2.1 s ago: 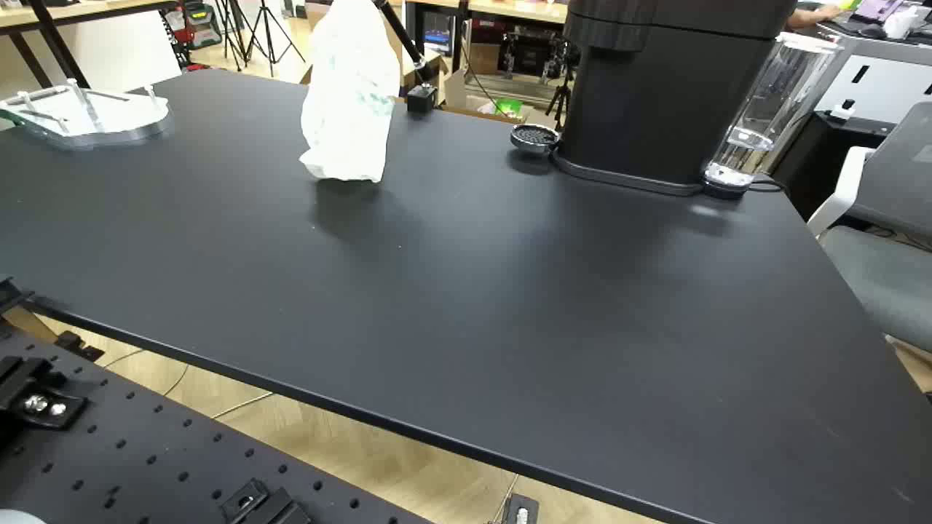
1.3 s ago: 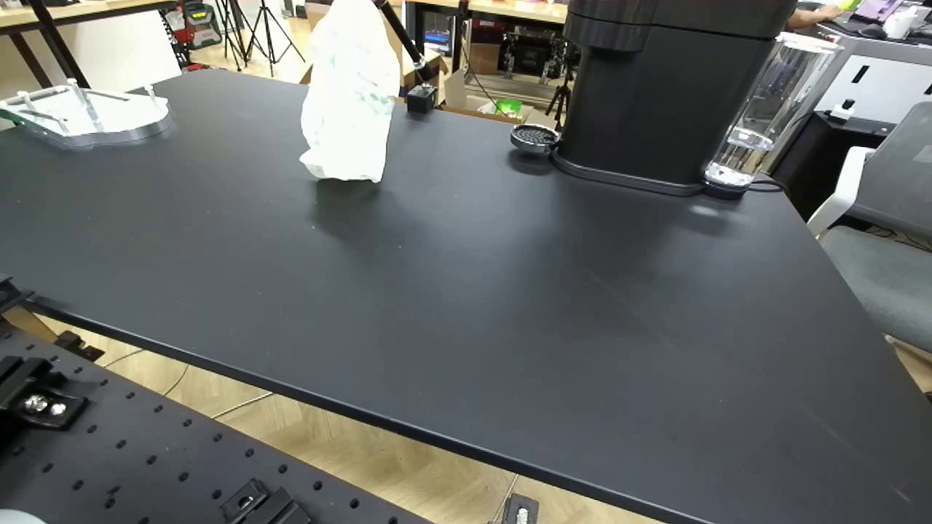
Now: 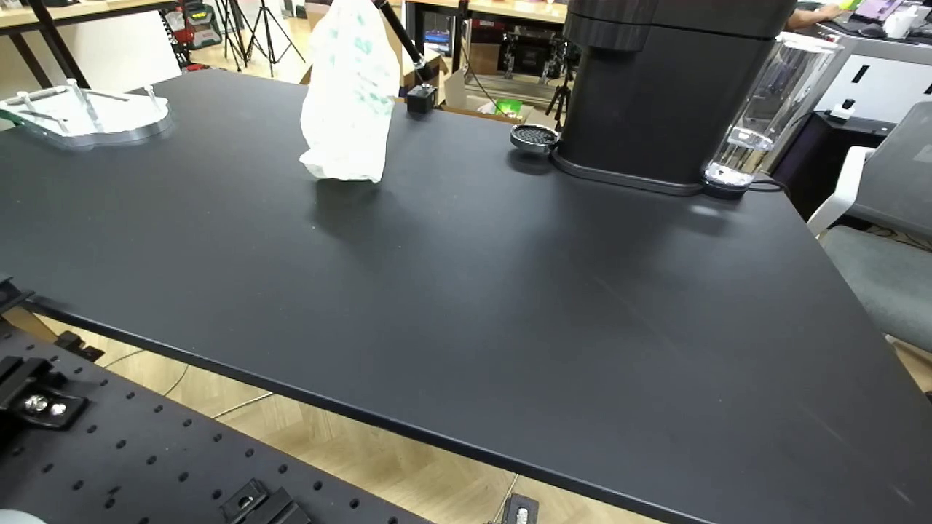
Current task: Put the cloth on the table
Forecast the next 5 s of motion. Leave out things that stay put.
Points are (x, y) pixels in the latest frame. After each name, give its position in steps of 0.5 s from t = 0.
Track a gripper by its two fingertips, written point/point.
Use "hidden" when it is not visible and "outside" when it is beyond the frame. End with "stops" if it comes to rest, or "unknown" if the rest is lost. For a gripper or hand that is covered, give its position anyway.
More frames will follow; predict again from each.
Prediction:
white cloth with green pattern: (349, 93) (349, 93) (349, 93) (351, 94) (350, 90) (325, 77) (273, 68) (272, 102) (342, 188) (351, 199) (351, 199)
gripper: outside outside (395, 6)/(329, 23) (383, 36)/(343, 46) (359, 46)/(353, 48) (320, 6)/(315, 7) outside outside (337, 72)/(312, 77) (340, 63)/(280, 72) (327, 46)/(254, 55)

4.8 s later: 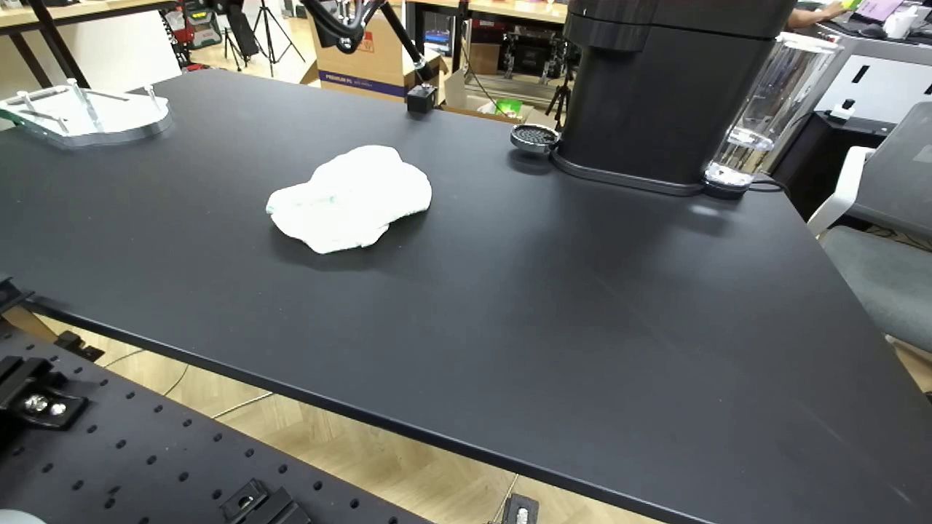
white cloth with green pattern: (351, 199) (351, 199) (351, 199) (351, 199) (351, 199) (351, 199) (351, 200) (352, 159) (353, 101) (354, 44) (342, 31)
gripper: (328, 46)/(256, 55) (344, 53)/(272, 64) (381, 99)/(311, 108) (378, 105)/(309, 114) (387, 148)/(322, 156) (390, 174)/(338, 181) (380, 187)/(361, 190) (370, 176)/(369, 176) (376, 98)/(375, 98) outside outside

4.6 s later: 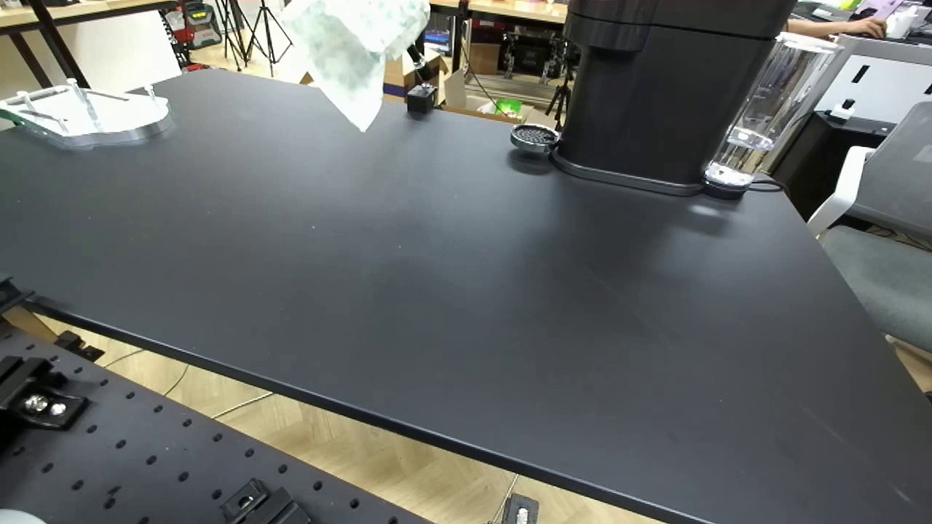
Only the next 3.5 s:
white cloth with green pattern: (354, 32) (339, 31) (323, 29) (344, 68) (343, 61) (342, 63) (349, 107) (355, 124)

